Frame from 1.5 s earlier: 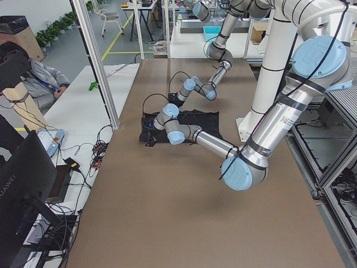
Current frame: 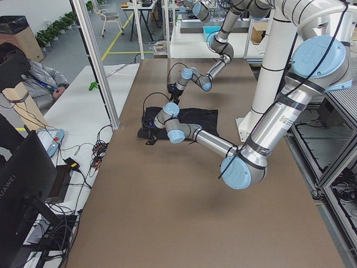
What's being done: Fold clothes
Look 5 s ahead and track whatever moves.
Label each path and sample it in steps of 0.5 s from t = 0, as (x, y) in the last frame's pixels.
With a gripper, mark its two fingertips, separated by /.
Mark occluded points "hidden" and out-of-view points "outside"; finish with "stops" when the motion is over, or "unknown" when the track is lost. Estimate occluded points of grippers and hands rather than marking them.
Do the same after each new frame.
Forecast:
right gripper: (172, 106)/(175, 106) (171, 105)/(173, 105) (169, 105)/(171, 105) (166, 107)/(168, 107) (167, 107)/(169, 107) (166, 107)/(169, 107) (168, 106)/(171, 106) (171, 106)/(173, 106) (175, 106)/(178, 106) (183, 110)/(185, 109) (188, 113)/(190, 113)

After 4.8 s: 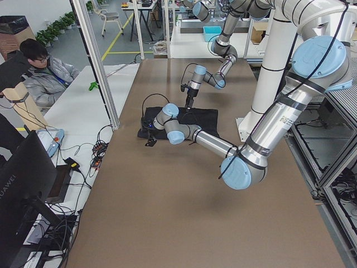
right gripper: (186, 112)/(189, 111) (189, 115)/(191, 114) (192, 115)/(194, 114) (195, 114)/(197, 112) (198, 112)/(199, 110) (201, 111)/(203, 109) (205, 110)/(207, 109) (208, 110)/(210, 109) (209, 111)/(211, 110) (209, 113)/(210, 112) (208, 115)/(209, 115)

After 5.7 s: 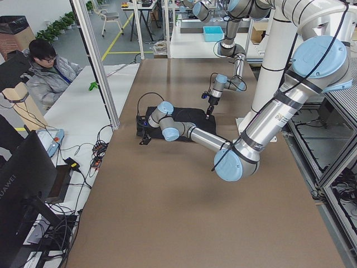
black garment: (179, 125) (179, 125) (179, 125) (179, 125) (179, 125) (179, 125) (179, 125) (179, 125) (180, 125) (183, 124) (187, 123)
left gripper: (139, 144)/(142, 142) (148, 138)/(151, 136) (179, 133)/(181, 130) (203, 132)/(204, 129) (207, 138)/(208, 135) (211, 143)/(212, 141) (214, 147)/(215, 144) (216, 145)/(216, 143) (217, 141)/(217, 140) (221, 134)/(221, 133) (225, 126)/(225, 125)
right gripper: (206, 119)/(208, 119) (206, 118)/(208, 118) (207, 117)/(208, 117) (208, 117)/(209, 117) (208, 117)/(209, 117) (208, 117)/(209, 117) (208, 117)/(209, 117) (208, 117)/(209, 117) (208, 116)/(209, 116) (214, 113)/(215, 113) (219, 110)/(220, 110)

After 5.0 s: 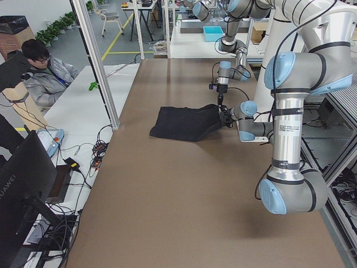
black garment: (187, 123) (185, 123) (183, 123) (181, 123) stops
left gripper: (225, 126)/(225, 125) (214, 124)/(214, 123) (203, 123)/(204, 122) (192, 125)/(193, 124) (180, 128)/(181, 127) (174, 129)/(175, 128) (168, 132)/(170, 130) (159, 137)/(160, 135) (152, 141)/(154, 138) (151, 143)/(152, 140) (149, 144)/(151, 142)
right gripper: (219, 110)/(220, 110) (210, 106)/(211, 106) (200, 103)/(201, 103) (193, 104)/(194, 104) (185, 106)/(186, 106) (179, 107)/(181, 107) (179, 108)/(181, 108) (182, 108)/(185, 108) (180, 107)/(183, 107) (169, 105)/(172, 104) (159, 102)/(161, 101)

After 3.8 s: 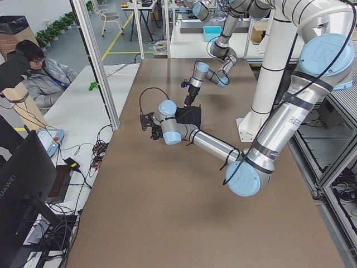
left gripper: (153, 140)/(155, 137) (151, 142)/(153, 139) (150, 144)/(151, 141) stops
right gripper: (184, 108)/(187, 108) (173, 106)/(176, 105) (163, 103)/(165, 103) (152, 101)/(154, 100) (156, 102)/(158, 101) (161, 104)/(164, 103) (166, 105)/(168, 104) (169, 107)/(171, 106) (171, 108)/(172, 107) (170, 107)/(172, 106) (169, 105)/(170, 104)

